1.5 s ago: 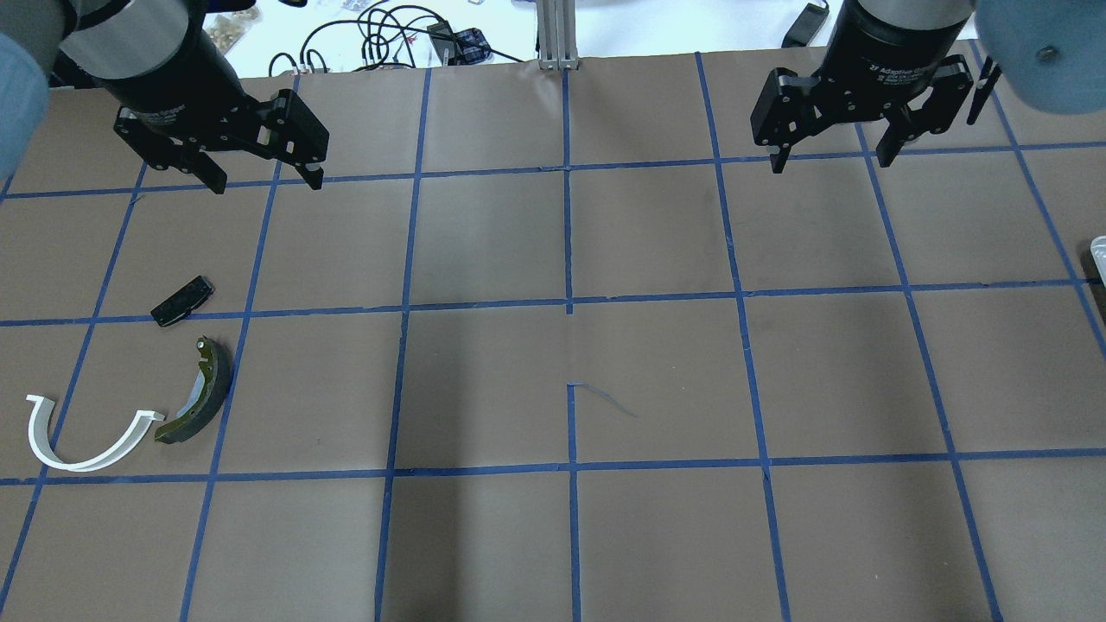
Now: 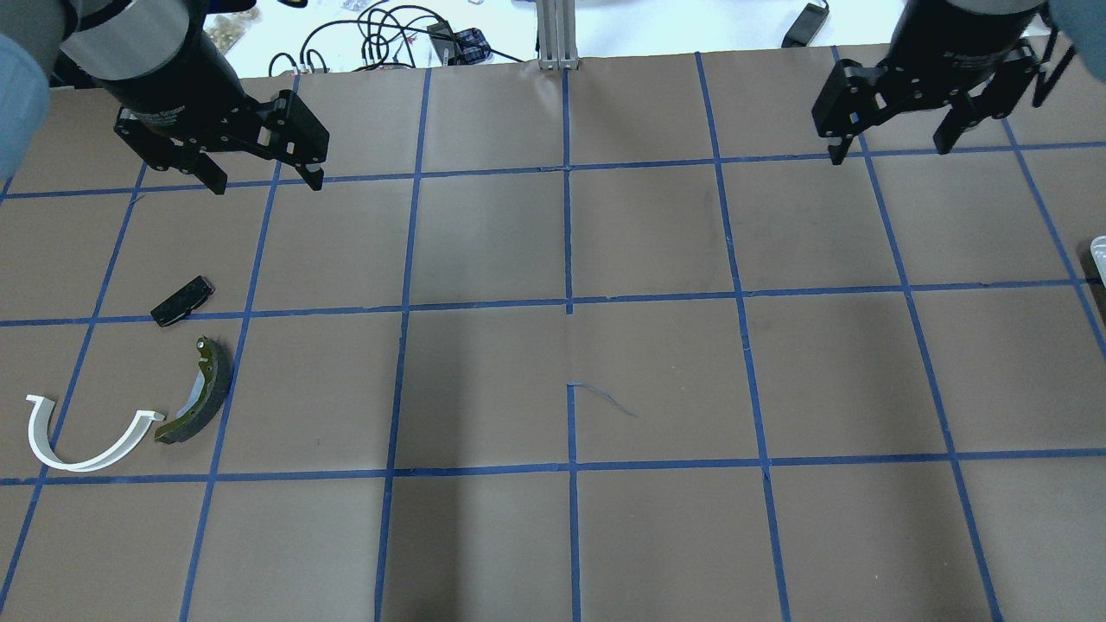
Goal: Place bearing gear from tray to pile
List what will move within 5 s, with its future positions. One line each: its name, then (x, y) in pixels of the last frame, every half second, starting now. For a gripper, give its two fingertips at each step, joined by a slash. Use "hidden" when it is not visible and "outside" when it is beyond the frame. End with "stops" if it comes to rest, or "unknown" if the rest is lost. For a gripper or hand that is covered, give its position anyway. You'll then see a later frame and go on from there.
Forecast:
robot's right gripper: (841, 158)/(938, 147) (1045, 159)/outside outside outside outside outside outside outside outside outside (1023, 190)/(1042, 187)

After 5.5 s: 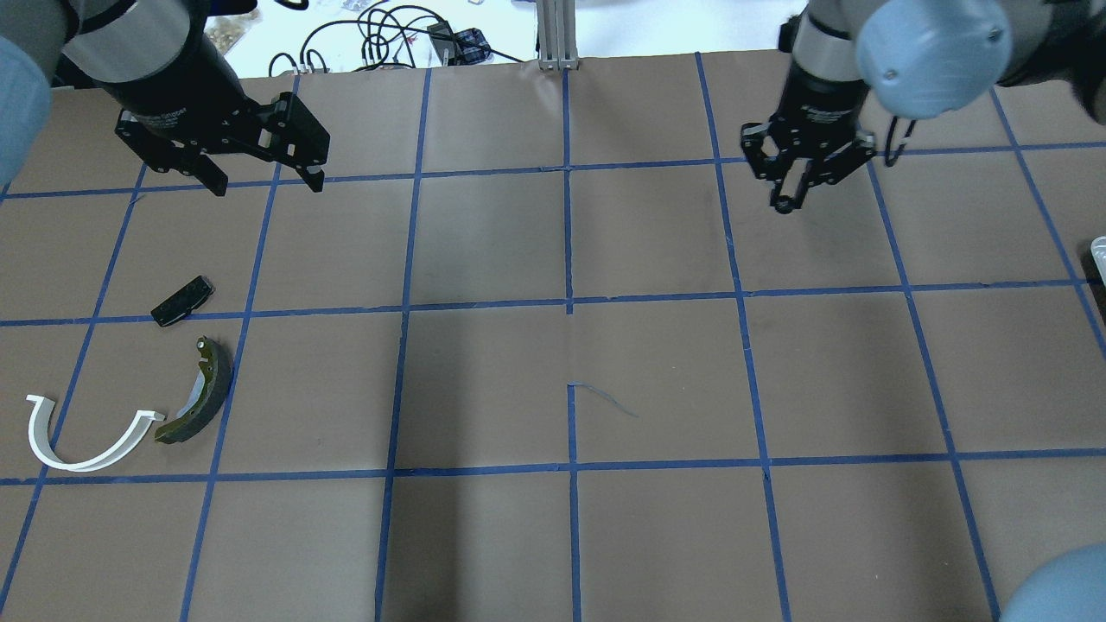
small black bearing gear: (785, 206) (594, 259) (529, 305) (522, 316) (522, 316) (522, 316) (522, 316) (522, 316) (522, 316) (516, 313) (482, 289)
robot's left gripper: (229, 189)/(318, 184) (229, 189)/(317, 184) (229, 189)/(317, 184) (228, 191)/(317, 185) (278, 195)/(360, 185) (403, 224)/(472, 219) (473, 278)/(534, 278) (490, 309)/(547, 312) (501, 314)/(540, 316) (512, 311)/(529, 312) (475, 285)/(491, 286)
robot's right gripper: (776, 204)/(796, 205) (584, 260)/(600, 264) (531, 306)/(546, 310) (529, 268)/(585, 283) (657, 215)/(729, 225) (858, 218)/(935, 212) (1029, 219)/(1104, 212) outside outside outside outside

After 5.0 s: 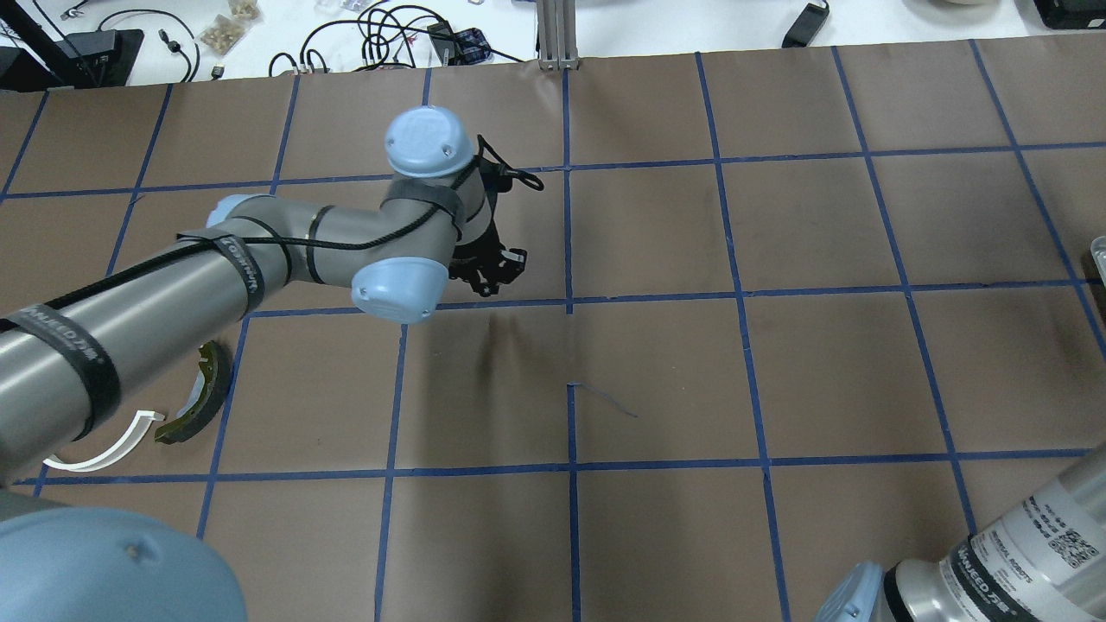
small black bearing gear: (486, 290) (323, 266) (193, 263) (160, 279) (171, 292) (171, 292) (171, 292) (171, 292) (171, 292) (171, 292) hidden
small black bearing gear: hidden hidden hidden hidden hidden (920, 235) (782, 265) (645, 295) (541, 318) stops
robot's left gripper: (479, 286)/(494, 288) (315, 247)/(331, 249) (174, 266)/(188, 268) (148, 273)/(164, 276) (127, 244)/(182, 256) (203, 231)/(262, 238) (309, 246)/(370, 245) (362, 262)/(422, 257) (374, 265)/(435, 260) (419, 285)/(481, 276) (492, 312)/(552, 301)
robot's right gripper: outside outside outside outside (1077, 218)/(1095, 216) (896, 241)/(917, 242) (690, 280)/(708, 283) (558, 312)/(573, 317) (543, 298)/(588, 314) (647, 231)/(713, 246) (811, 166)/(894, 171)

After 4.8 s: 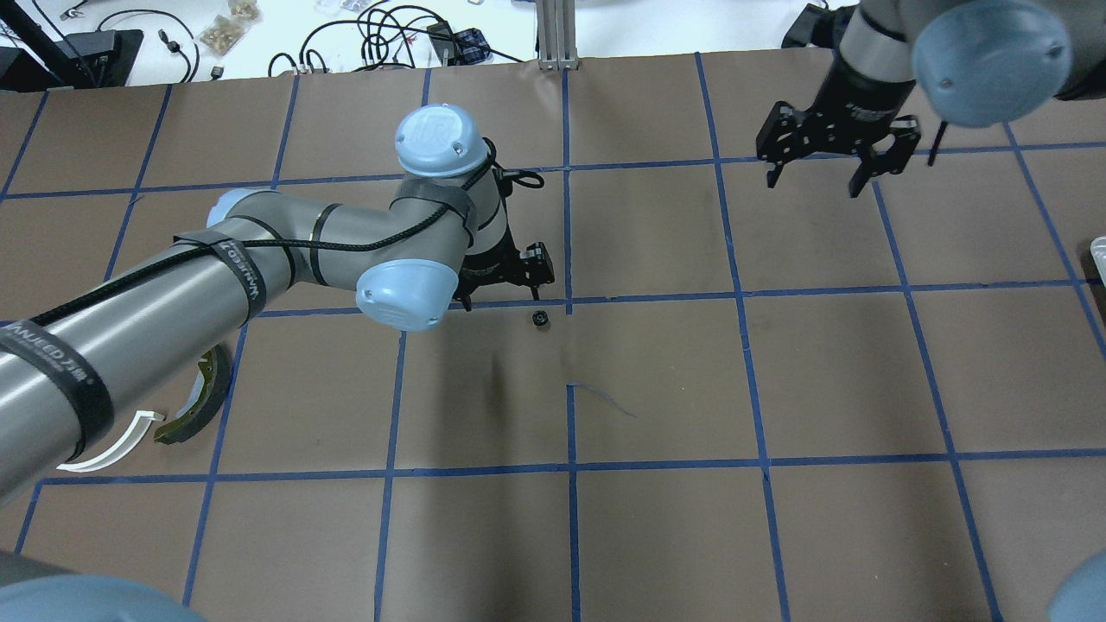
small black bearing gear: (541, 318) (541, 318) (541, 318) (502, 300) (452, 277) (324, 278) (193, 310) (142, 336) (137, 353) (133, 368) (133, 368)
robot's left gripper: (473, 304)/(534, 294) (508, 321)/(566, 311) (516, 325)/(559, 319) (529, 319)/(545, 317) (465, 283)/(481, 282) (316, 277)/(333, 278) (187, 305)/(203, 307) (122, 348)/(136, 350) (111, 355)/(129, 358) (86, 334)/(136, 342) (134, 272)/(200, 274)
robot's right gripper: (775, 184)/(852, 192) (802, 148)/(895, 150) (758, 144)/(852, 153) (747, 144)/(840, 152) (747, 147)/(840, 150) (745, 148)/(838, 150) (744, 147)/(837, 149) (727, 156)/(819, 156) (709, 166)/(801, 164) stops

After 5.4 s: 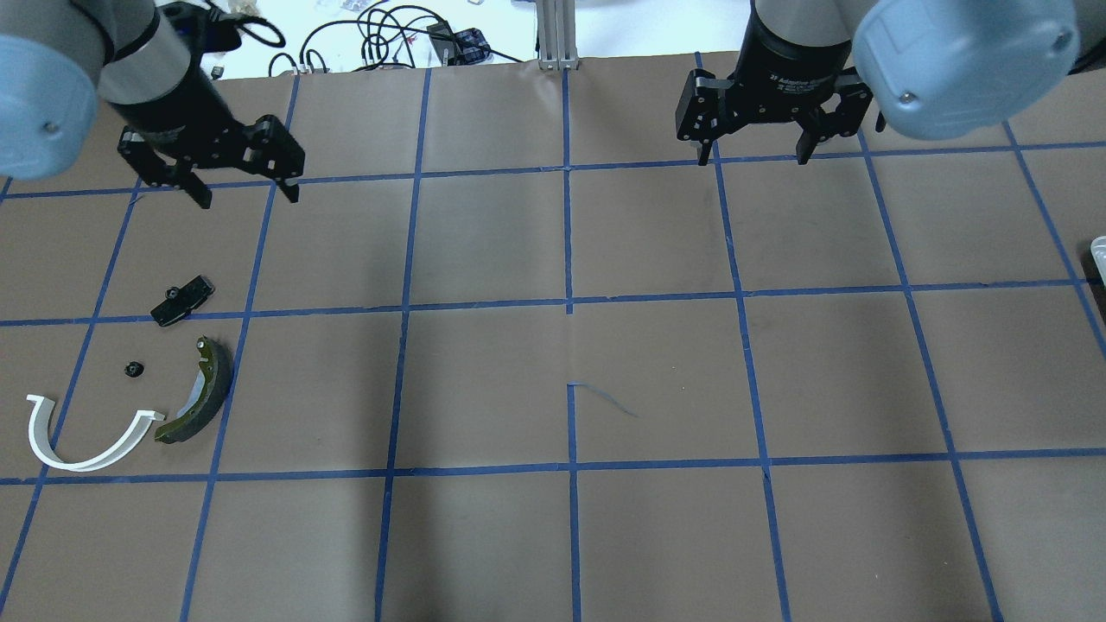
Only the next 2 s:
robot's left gripper: (210, 206)/(289, 201) (235, 188)/(329, 184) (245, 188)/(336, 183) (225, 179)/(316, 169) (216, 184)/(308, 173)

